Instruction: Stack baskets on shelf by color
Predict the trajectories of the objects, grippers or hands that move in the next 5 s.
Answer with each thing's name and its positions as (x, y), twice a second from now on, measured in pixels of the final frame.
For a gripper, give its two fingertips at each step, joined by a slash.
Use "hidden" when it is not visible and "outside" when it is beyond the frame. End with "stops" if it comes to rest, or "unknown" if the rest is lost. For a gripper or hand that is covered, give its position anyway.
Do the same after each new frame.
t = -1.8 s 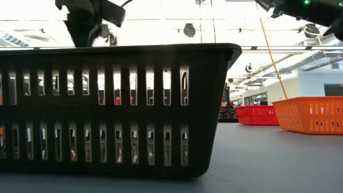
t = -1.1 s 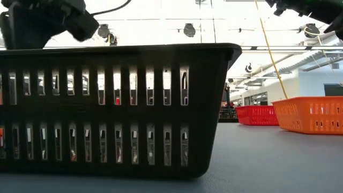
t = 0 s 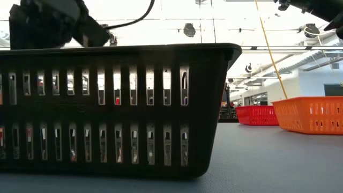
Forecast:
orange plastic basket: (16, 118) (70, 44) (110, 34) (102, 58) (97, 68) (97, 74) (96, 80) (97, 81) (98, 82) (96, 80) (92, 82)
robot's left gripper: (17, 84)/(16, 83) outside (109, 16)/(109, 16) (103, 40)/(103, 40) (84, 61)/(84, 61) (80, 67)/(80, 67) (103, 57)/(103, 58) (109, 72)/(116, 71) (111, 80)/(114, 80) (119, 57)/(119, 57) (103, 65)/(102, 65)

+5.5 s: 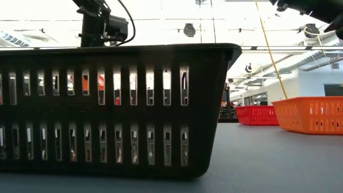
orange plastic basket: (88, 83) (88, 84) (88, 89) (87, 99) stops
robot's left gripper: (88, 80)/(87, 80) (94, 81)/(93, 81) (95, 83)/(93, 83) (95, 82)/(90, 84) (93, 65)/(90, 66) (195, 10)/(193, 8) (263, 32)/(259, 43) outside outside outside outside
robot's right gripper: outside outside outside outside outside outside (232, 9)/(232, 11) (229, 27)/(230, 28) (229, 27)/(230, 29) (230, 33)/(231, 34) (232, 24)/(232, 26)

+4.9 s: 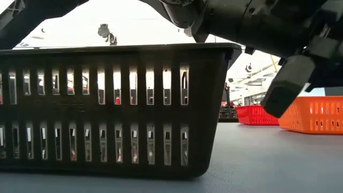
red plastic basket: hidden hidden hidden hidden hidden (189, 36) (158, 37) (131, 62) (126, 82) (125, 89) (124, 96)
orange plastic basket: (317, 115) (317, 115) (317, 115) (317, 115) (308, 115) (286, 115) (278, 115) stops
robot's left gripper: outside outside outside outside (321, 73)/(321, 73) (214, 24)/(213, 24) (143, 21)/(143, 21) (125, 56)/(125, 57) (117, 77)/(117, 77) (122, 78)/(122, 78) (118, 77)/(116, 79)
robot's right gripper: (231, 26)/(232, 28) (233, 23)/(233, 25) (234, 21)/(234, 23) (236, 17)/(236, 19) (242, 7)/(242, 9) outside stops

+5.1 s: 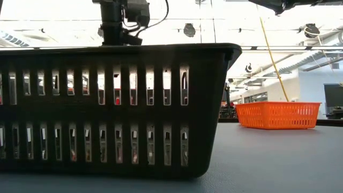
black plastic basket: (102, 110) (102, 110) (102, 110) (102, 110) (102, 110) (102, 110) (102, 110) (102, 110) (102, 110) (132, 91) (183, 44)
robot's left gripper: (119, 75)/(117, 78) (160, 86)/(159, 88) (167, 94)/(167, 97) (171, 83)/(172, 87) (167, 96)/(167, 97) (171, 95)/(171, 97) (164, 61)/(164, 61) (105, 23)/(80, 23) (58, 74)/(26, 81) (70, 101)/(55, 104) (132, 42)/(130, 42)

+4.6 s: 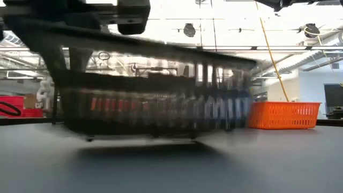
black plastic basket: (139, 86) (193, 33) (172, 40) (167, 71) (168, 85) (165, 97) (164, 100) stops
robot's left gripper: (70, 98)/(66, 99) (149, 32)/(148, 32) (157, 33)/(157, 33) (159, 75)/(159, 75) (154, 80)/(154, 81) (155, 80)/(155, 82) (141, 68)/(142, 69) outside outside outside outside

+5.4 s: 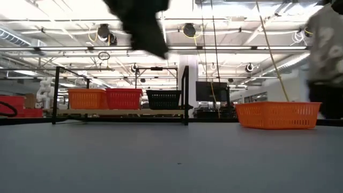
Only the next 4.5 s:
orange plastic basket: (278, 115) (278, 115) (278, 115) (275, 111) (269, 101) (258, 84) (164, 56) (103, 55) (92, 80) (94, 85)
robot's left gripper: (165, 59)/(167, 52) (229, 65)/(229, 70) (253, 90)/(252, 96) (244, 98)/(242, 105) (251, 111)/(249, 118) (249, 86)/(249, 86) (154, 40)/(154, 40) (95, 54)/(94, 54) (83, 81)/(83, 81) (85, 83)/(85, 83)

